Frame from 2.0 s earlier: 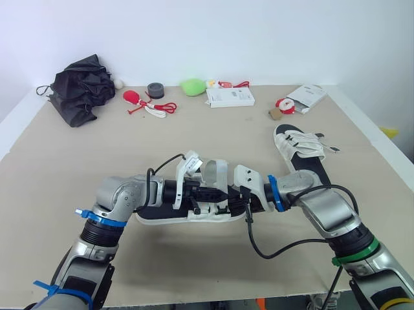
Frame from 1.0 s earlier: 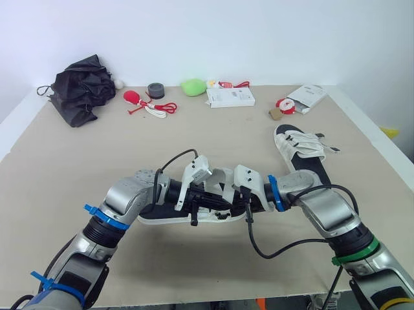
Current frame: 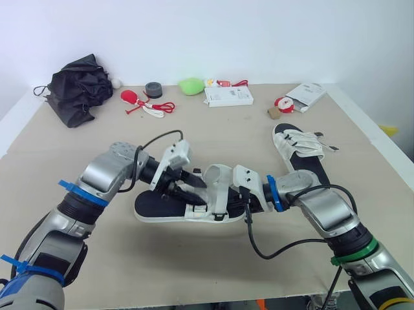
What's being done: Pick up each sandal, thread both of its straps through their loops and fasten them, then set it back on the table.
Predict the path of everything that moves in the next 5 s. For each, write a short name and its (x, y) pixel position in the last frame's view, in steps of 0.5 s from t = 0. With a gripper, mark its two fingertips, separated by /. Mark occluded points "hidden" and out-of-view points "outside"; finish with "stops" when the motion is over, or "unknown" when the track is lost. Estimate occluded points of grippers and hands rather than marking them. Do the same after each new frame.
left gripper: (206, 204)/(207, 187) (222, 197)/(221, 189) (226, 202)/(226, 198) (226, 210)/(225, 201) (212, 200)/(211, 184) (204, 229)/(203, 211) (209, 231)/(207, 213) (219, 225)/(213, 210) (223, 227)/(220, 221) (221, 226)/(219, 222) (224, 208)/(222, 204)

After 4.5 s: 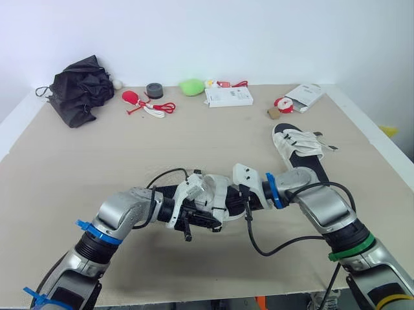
white sandal with black insole: (193, 200) (193, 199) (193, 198) (193, 198) (193, 199) (193, 199) (193, 200) (192, 201) (193, 199) (191, 192) (168, 176)
left gripper: (221, 226)/(219, 222) (224, 208)/(222, 204) (227, 189)/(225, 186) (228, 175)/(226, 172) (226, 167)/(225, 165) (216, 129)/(213, 126) (185, 168)/(187, 156) (161, 218)/(167, 197) (187, 228)/(187, 210) (199, 210)/(193, 198) (179, 187)/(170, 177)
right gripper: (223, 205)/(223, 200) (224, 204)/(224, 200) (225, 204)/(225, 200) (225, 204)/(225, 200) (226, 204)/(226, 200) (228, 202)/(228, 198) (236, 210)/(236, 206) (242, 219)/(242, 215) (234, 224)/(235, 220) (232, 220)/(232, 216) (225, 203)/(226, 199)

